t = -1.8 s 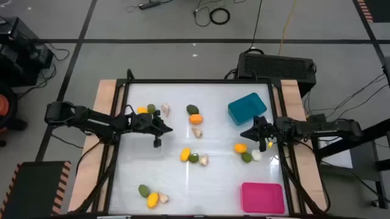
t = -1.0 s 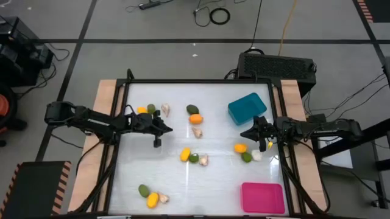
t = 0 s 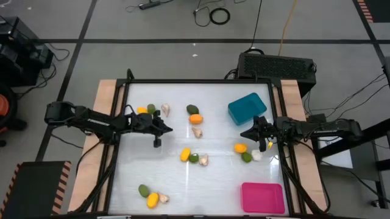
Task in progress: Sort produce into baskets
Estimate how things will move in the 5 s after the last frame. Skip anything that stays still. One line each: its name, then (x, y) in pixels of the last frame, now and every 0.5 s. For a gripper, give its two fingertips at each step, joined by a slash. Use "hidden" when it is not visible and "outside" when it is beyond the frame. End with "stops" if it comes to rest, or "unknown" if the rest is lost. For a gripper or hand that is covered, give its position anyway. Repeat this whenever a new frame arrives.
robot's left gripper: (173, 130)/(173, 130) (173, 130)/(173, 130) (173, 130)/(173, 130) (173, 130)/(173, 130) (179, 125)/(179, 125) (189, 131)/(189, 131) (195, 150)/(194, 152) (201, 153)/(199, 165) (200, 151)/(198, 162) (199, 152)/(197, 163) (196, 152)/(195, 163)
robot's right gripper: (240, 135)/(240, 135) (240, 135)/(240, 135) (240, 135)/(240, 135) (241, 125)/(241, 125) (241, 126)/(241, 126) (237, 130)/(237, 130) (217, 143)/(217, 143) (214, 145)/(214, 145) stops

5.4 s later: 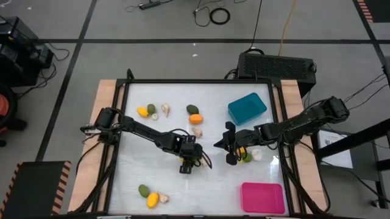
robot's left gripper: (196, 153)/(195, 162) (198, 147)/(196, 155) (162, 133)/(164, 140) (153, 136)/(156, 144) (160, 120)/(163, 131) (144, 95)/(153, 100) (148, 100)/(157, 104) (145, 106)/(153, 111) (149, 105)/(157, 110) (148, 109)/(155, 114) (150, 109)/(155, 113)

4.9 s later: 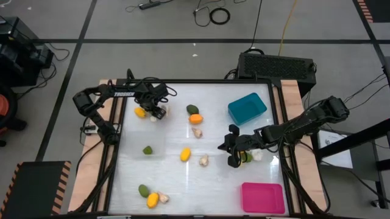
robot's left gripper: (150, 109)/(155, 113) (154, 108)/(158, 112) (153, 134)/(157, 139) (152, 143)/(155, 151) (154, 143)/(158, 153) (182, 120)/(183, 131) (191, 101)/(189, 111) (192, 104)/(188, 112) (192, 105)/(189, 113) (192, 105)/(190, 111) (182, 104)/(182, 111)

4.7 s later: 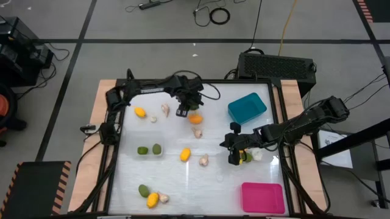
dark green avocado: (193, 105) (185, 114) (173, 144) hidden hidden hidden hidden hidden hidden (137, 141) (137, 141)
robot's left gripper: (189, 101)/(187, 107) (179, 111)/(179, 118) (168, 138)/(168, 146) (158, 145)/(162, 152) (143, 141)/(149, 146) (135, 142)/(141, 147) (136, 138)/(144, 147) (148, 141)/(156, 150) (143, 170)/(153, 178) (136, 185)/(148, 192) (144, 182)/(146, 196)
robot's right gripper: (220, 145)/(220, 145) (219, 144)/(219, 144) (219, 149)/(219, 149) (222, 162)/(222, 162) stops

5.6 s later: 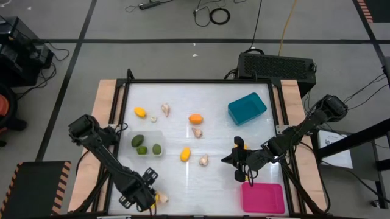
robot's left gripper: (148, 184)/(138, 195) (149, 184)/(139, 193) (152, 182)/(145, 189) (157, 167)/(153, 172) (153, 133)/(152, 139) (146, 134)/(147, 142) (156, 129)/(160, 140) (187, 136)/(190, 149) (189, 134)/(193, 146) (178, 128)/(183, 140) (166, 122)/(172, 132)
robot's right gripper: (222, 161)/(222, 161) (220, 158)/(220, 158) (217, 159)/(217, 159) (217, 159)/(217, 159) (218, 161)/(218, 161) (221, 162)/(221, 162) (239, 153)/(239, 153) (244, 160)/(247, 155) (244, 160)/(251, 153) (242, 162)/(249, 155) (241, 163)/(244, 160)

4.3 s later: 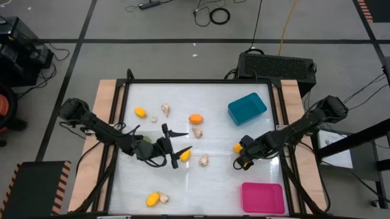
green lime: hidden hidden hidden hidden (158, 149) (153, 149) (149, 150) stops
robot's left gripper: (189, 134)/(192, 146) (169, 124)/(175, 135) (155, 114)/(164, 121) (149, 109)/(159, 114) (149, 109)/(159, 114) (152, 109)/(162, 114) (154, 108)/(163, 114) (168, 105)/(175, 113) (190, 114)/(191, 124) (203, 122)/(204, 132) (202, 118)/(203, 128)
robot's right gripper: (243, 160)/(250, 154) (244, 162)/(247, 159) (225, 159)/(228, 155) (186, 154)/(186, 148) (162, 154)/(162, 148) (156, 147)/(158, 139) (168, 143)/(168, 132) (207, 132)/(209, 122) (238, 132)/(242, 123) (244, 150)/(245, 140) (239, 154)/(238, 143)

